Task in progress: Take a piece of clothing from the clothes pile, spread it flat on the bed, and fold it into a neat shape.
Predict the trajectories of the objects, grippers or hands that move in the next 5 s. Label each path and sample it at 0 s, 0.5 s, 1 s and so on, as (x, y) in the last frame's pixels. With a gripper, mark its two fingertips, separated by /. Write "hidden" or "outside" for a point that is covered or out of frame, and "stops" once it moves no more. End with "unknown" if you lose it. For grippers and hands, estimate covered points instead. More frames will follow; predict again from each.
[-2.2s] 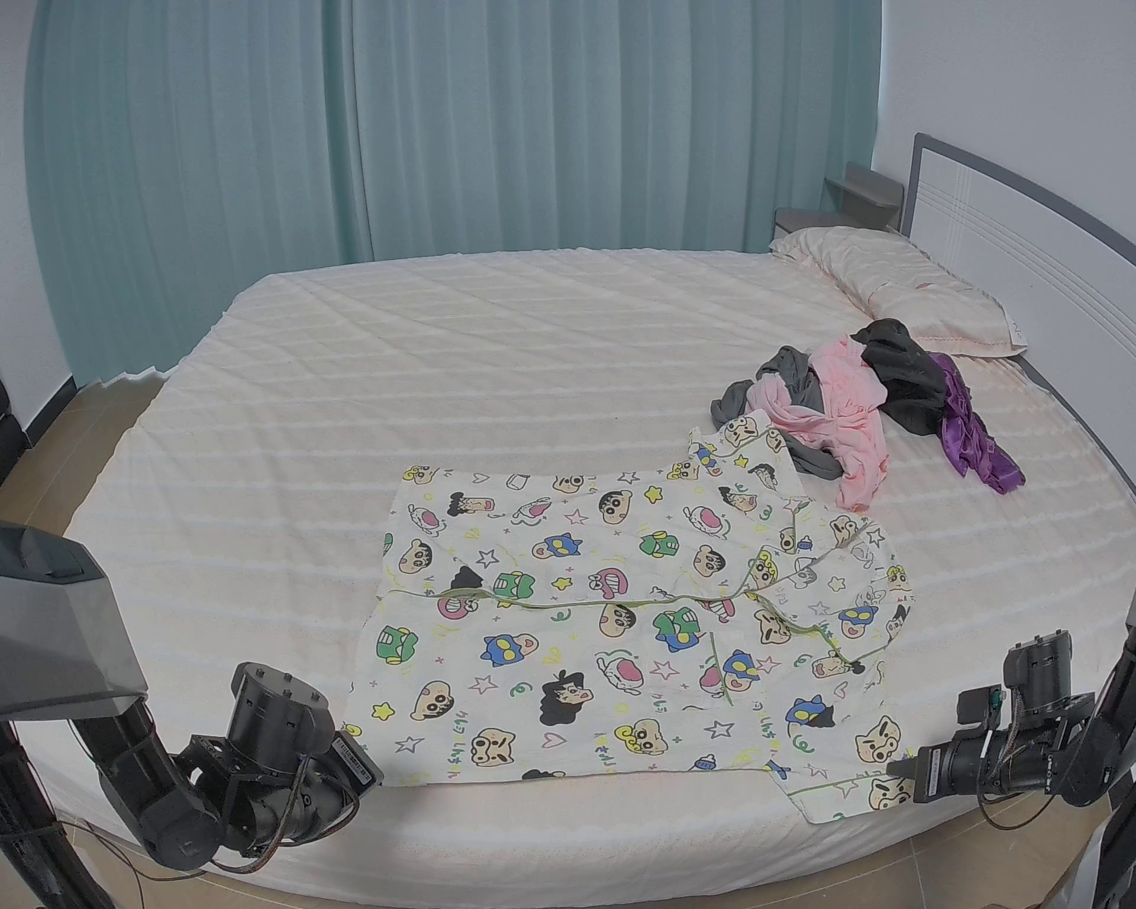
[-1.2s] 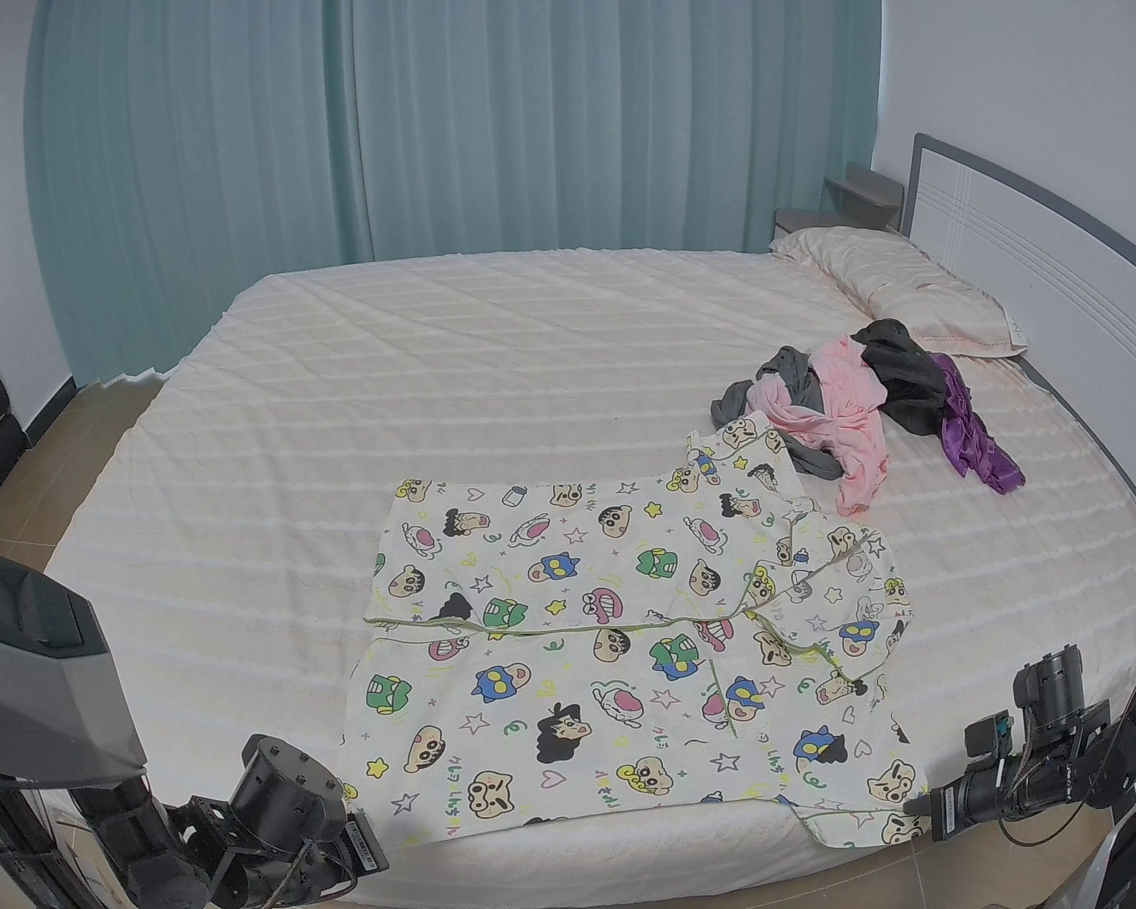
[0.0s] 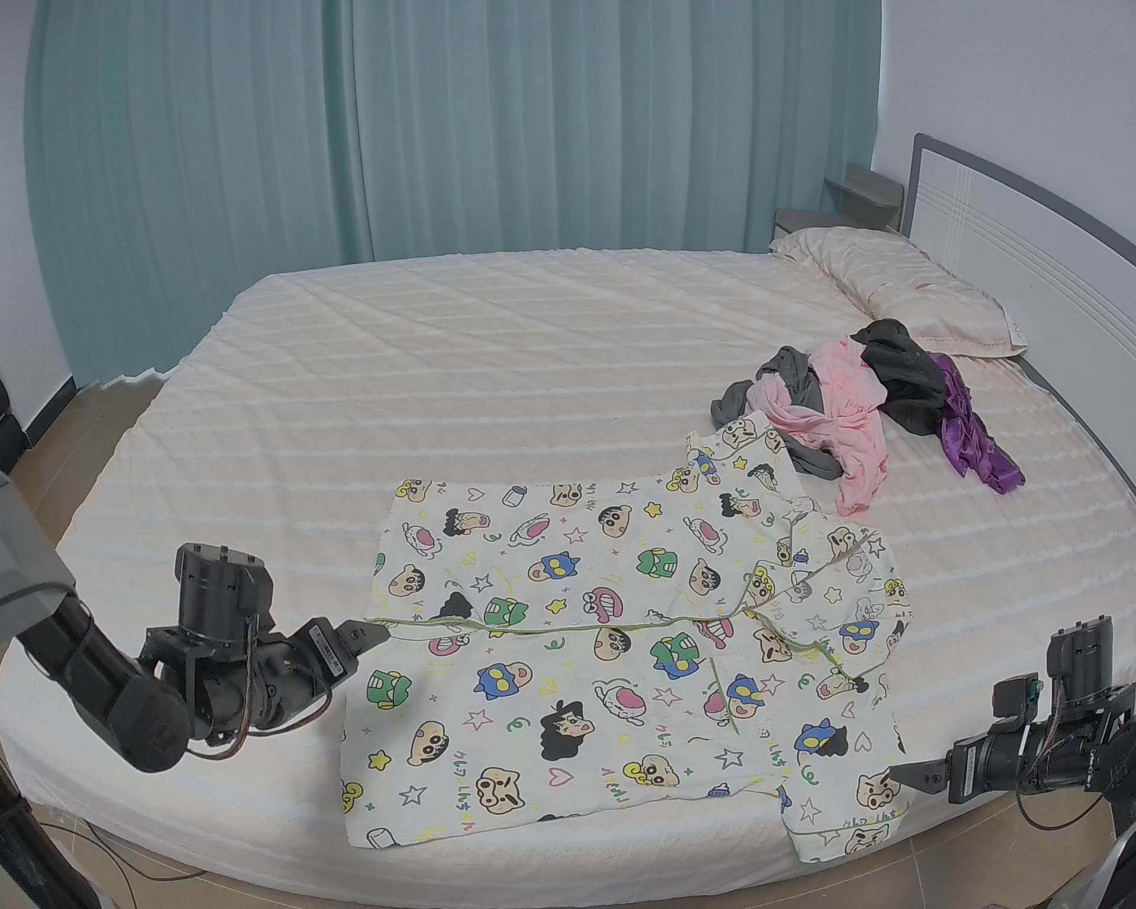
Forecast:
white cartoon-print pajama shirt: (632, 659) (632, 659) (632, 659) (632, 659) (630, 657) (630, 657) (632, 683) (634, 708) (630, 721) (602, 719) (602, 719)
robot's left gripper: (320, 685)/(385, 637) (344, 671)/(408, 632) (347, 661)/(409, 622) (371, 645)/(375, 643) (358, 638)/(362, 635) (329, 654)/(386, 615) (312, 635)/(372, 591) (311, 632)/(370, 587) (320, 640)/(379, 592) (317, 658)/(374, 606) (316, 669)/(372, 615)
robot's right gripper: (893, 769)/(957, 745) (889, 773)/(952, 748) (886, 776)/(950, 750) (884, 778)/(947, 752) (884, 777)/(948, 751) (886, 773)/(950, 748) (888, 731)/(950, 721) (887, 701)/(948, 700) (876, 592)/(932, 615) (819, 498)/(877, 526) (756, 501)/(815, 521)

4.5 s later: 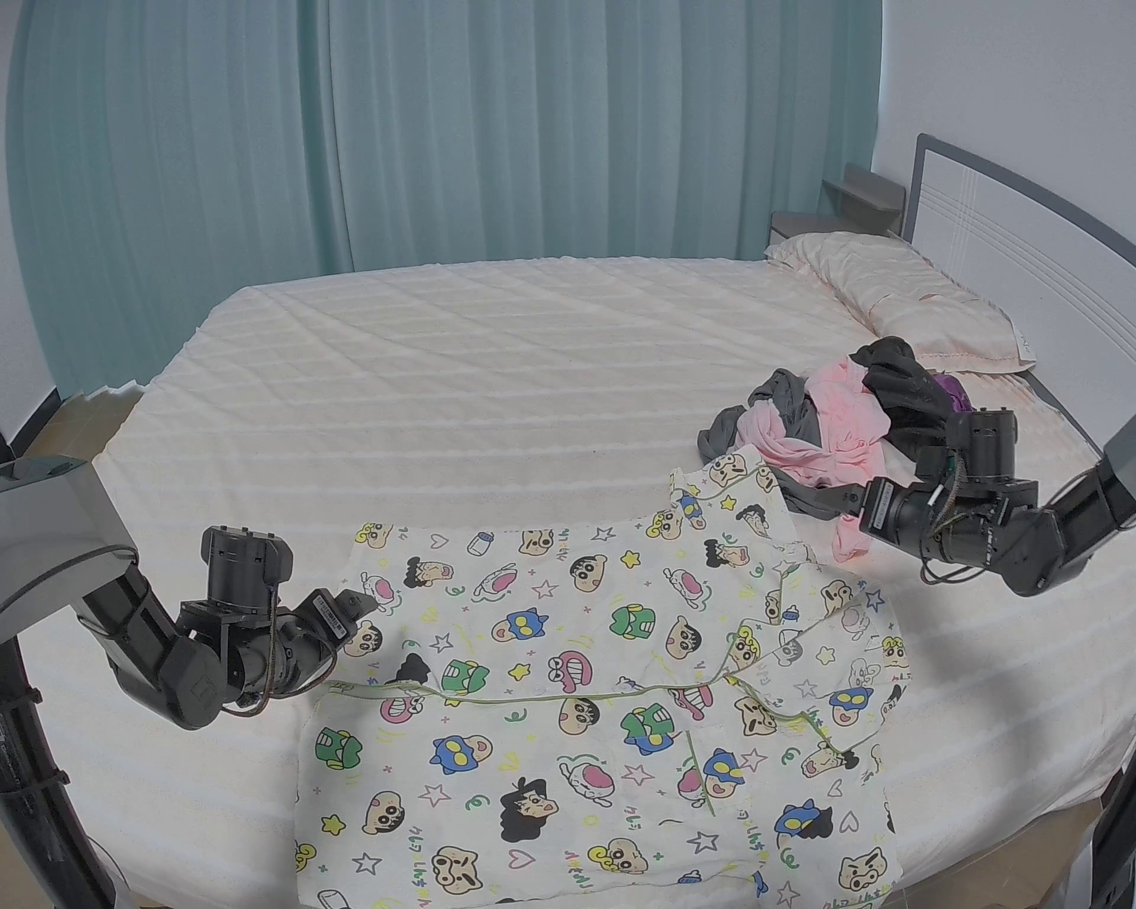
white cartoon-print pajama shirt: (602, 719) (602, 719) (602, 719) (602, 719) (602, 719) (602, 719) (602, 719) (602, 718) (602, 718) (603, 695) (604, 658)
robot's left gripper: (317, 658)/(374, 606) (316, 669)/(372, 615) (316, 672)/(372, 619) (316, 673)/(372, 620) (315, 672)/(371, 619) (315, 672)/(371, 619) (315, 671)/(371, 618) (315, 671)/(371, 618) (314, 669)/(370, 615) (307, 664)/(363, 608) (301, 695)/(357, 636)
robot's right gripper: (819, 498)/(877, 526) (756, 501)/(815, 521) (745, 499)/(804, 517) (778, 497)/(781, 498) (790, 480)/(793, 482) (750, 484)/(806, 506) (772, 492)/(780, 496) (785, 472)/(788, 474) (777, 459)/(804, 475) (777, 496)/(834, 522) (822, 566)/(882, 597)

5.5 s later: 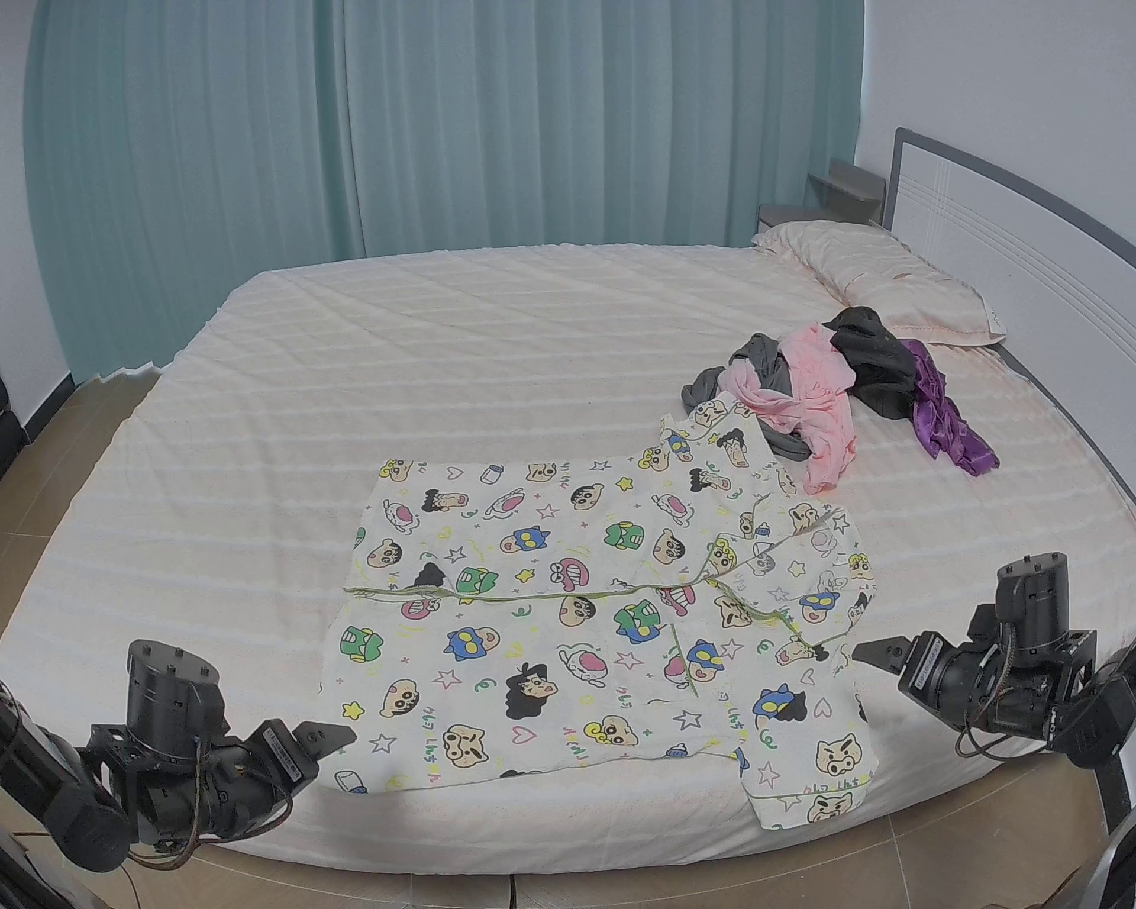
white cartoon-print pajama shirt: (605, 621) (605, 619) (605, 616) (606, 613) (608, 606) (612, 599) (613, 588) stops
robot's left gripper: (291, 787)/(350, 735) (316, 802)/(377, 749) (332, 782)/(390, 726) (341, 762)/(350, 753) (343, 716)/(346, 713) (325, 680)/(329, 676) stops
robot's right gripper: (859, 651)/(914, 691) (863, 662)/(918, 702) (862, 664)/(916, 704) (862, 664)/(917, 703) (848, 677)/(907, 711) (802, 658)/(865, 682) (822, 637)/(826, 638) (809, 607)/(839, 620) (843, 608)/(898, 636) (825, 714)/(881, 721) (803, 718)/(859, 722)

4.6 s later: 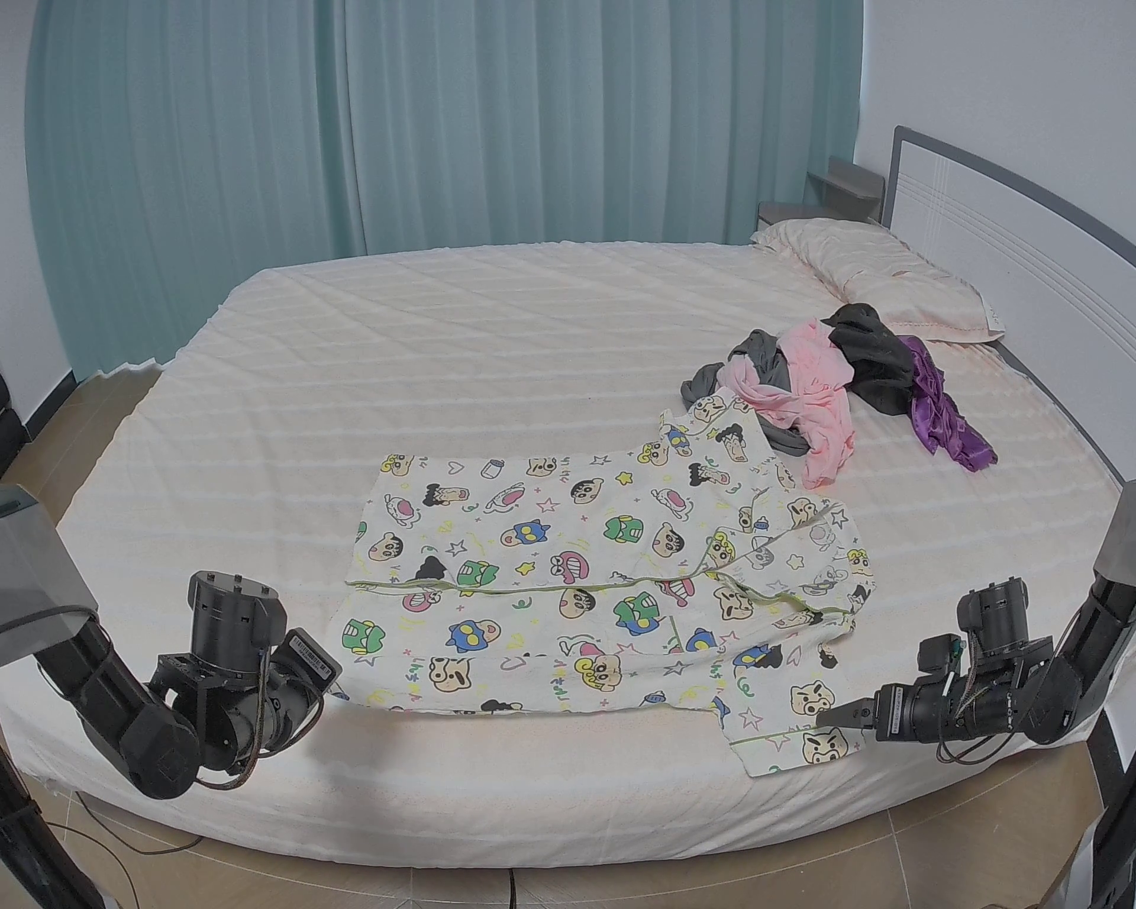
white cartoon-print pajama shirt: (612, 584) (613, 586) (614, 587) (610, 604) (606, 624) (605, 648) (605, 668) (603, 680) (603, 655) (603, 631) (603, 613)
robot's left gripper: (321, 675)/(324, 671) (322, 674)/(325, 670) (322, 677)/(325, 673) (319, 703)/(323, 700) (312, 756)/(316, 754) (315, 795)/(320, 794) (308, 826)/(314, 825) (300, 843)/(305, 843) (316, 789)/(322, 788) (326, 681)/(331, 678) (343, 636)/(347, 633)
robot's right gripper: (820, 718)/(876, 724) (802, 719)/(858, 724) (834, 733)/(838, 734) (862, 758)/(865, 759) (889, 789)/(893, 789) (902, 807)/(906, 806) (910, 819)/(915, 818) (914, 822)/(918, 820) (913, 794)/(917, 792) (899, 693)/(903, 693) (862, 619)/(866, 620)

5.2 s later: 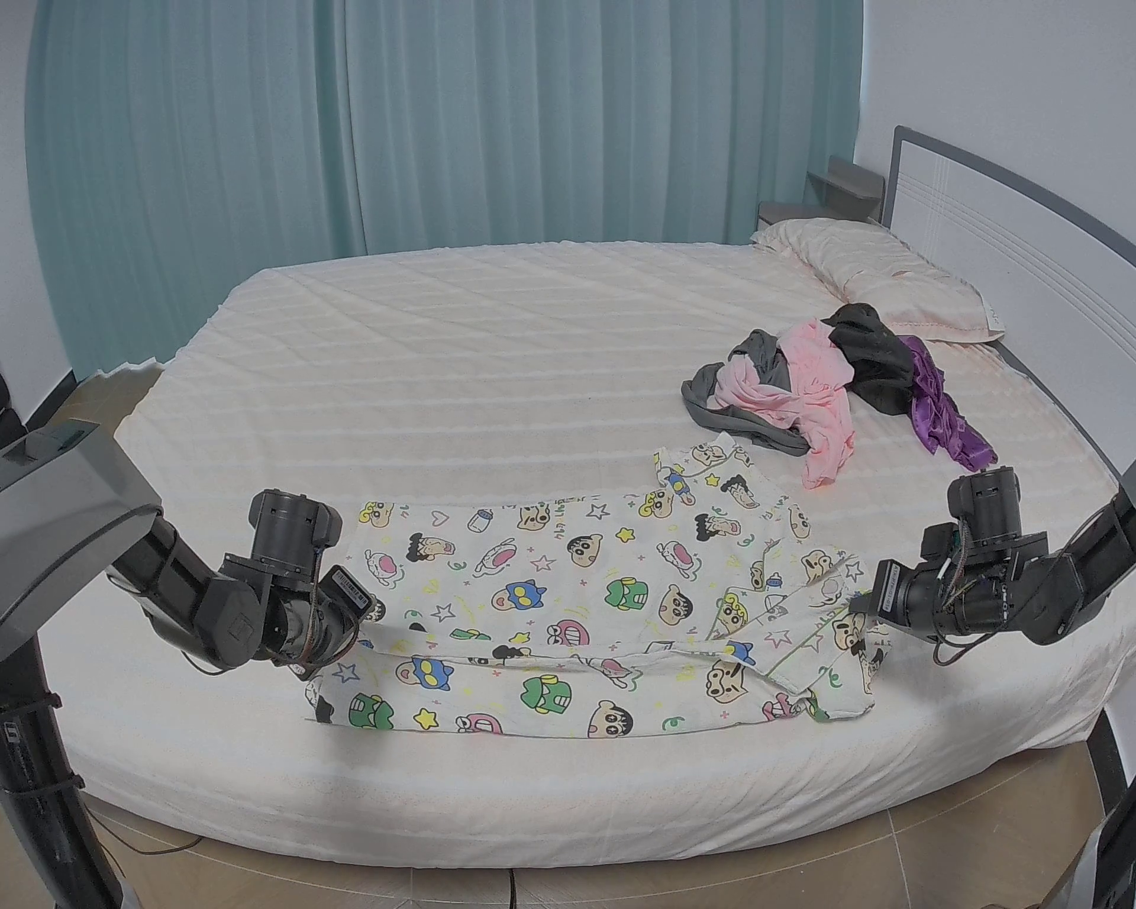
robot's left gripper: (350, 626)/(353, 622) (349, 623)/(353, 618) (300, 650)/(349, 586) (285, 668)/(332, 597) (287, 672)/(334, 600) (287, 673)/(333, 601) (290, 680)/(336, 609) (289, 681)/(335, 609) (298, 689)/(347, 618) (307, 692)/(367, 633) (297, 660)/(371, 648)
robot's right gripper: (853, 606)/(857, 608) (833, 593)/(838, 596) (817, 554)/(867, 609) (800, 579)/(848, 642) (798, 584)/(836, 633) (829, 610)/(832, 613) (843, 640)/(847, 643) (821, 668)/(861, 696) (787, 648)/(856, 698) (754, 629)/(823, 680) (763, 643)/(834, 689)

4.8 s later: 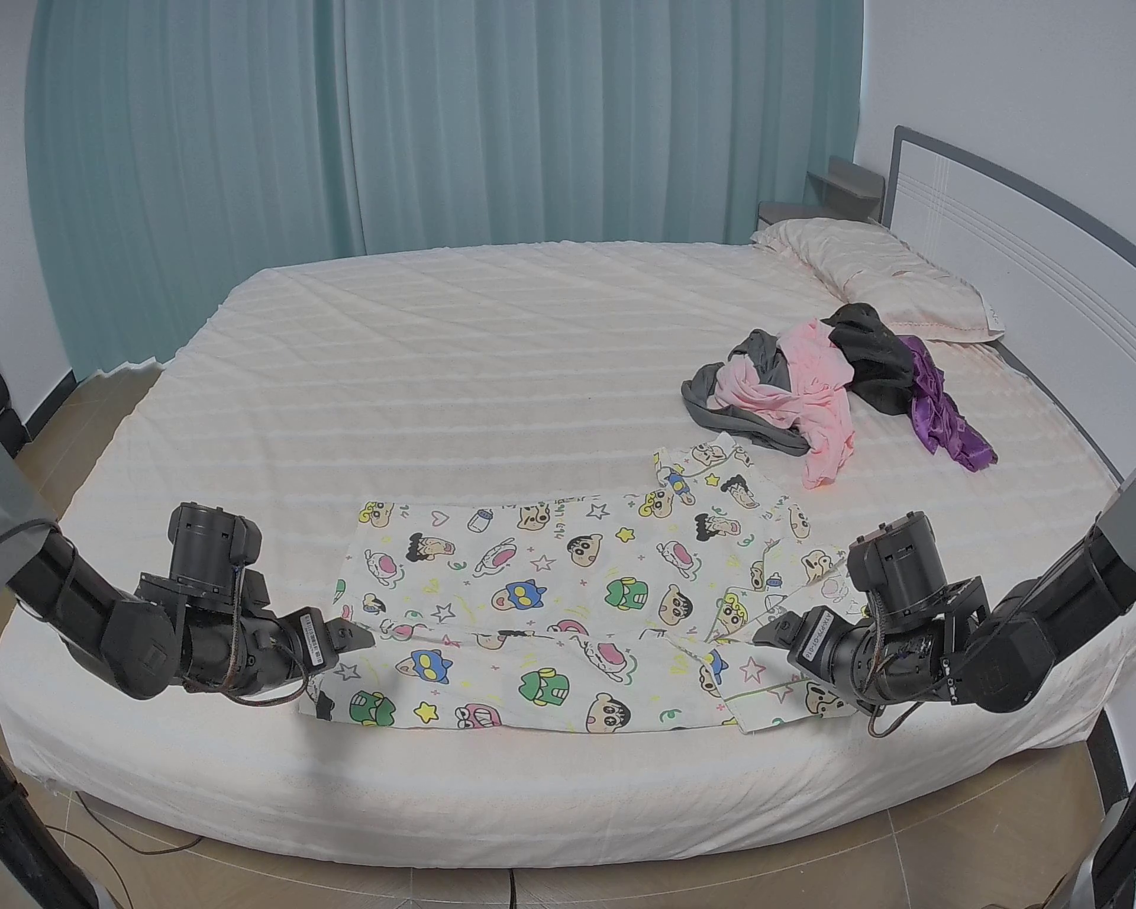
robot's left gripper: (296, 670)/(370, 642) (297, 666)/(369, 656) (326, 683)/(338, 681) (308, 711)/(312, 711) (273, 725)/(342, 724) (276, 685)/(352, 669) (310, 679)/(381, 642) (308, 643)/(380, 623) (319, 638)/(384, 625) (332, 645)/(386, 634) (351, 644)/(356, 643)
robot's right gripper: (761, 637)/(831, 686) (763, 646)/(835, 692) (764, 646)/(836, 691) (770, 646)/(842, 691) (777, 645)/(849, 688) (783, 640)/(854, 680) (785, 628)/(855, 662) (821, 640)/(883, 654) (817, 660)/(874, 662) stops

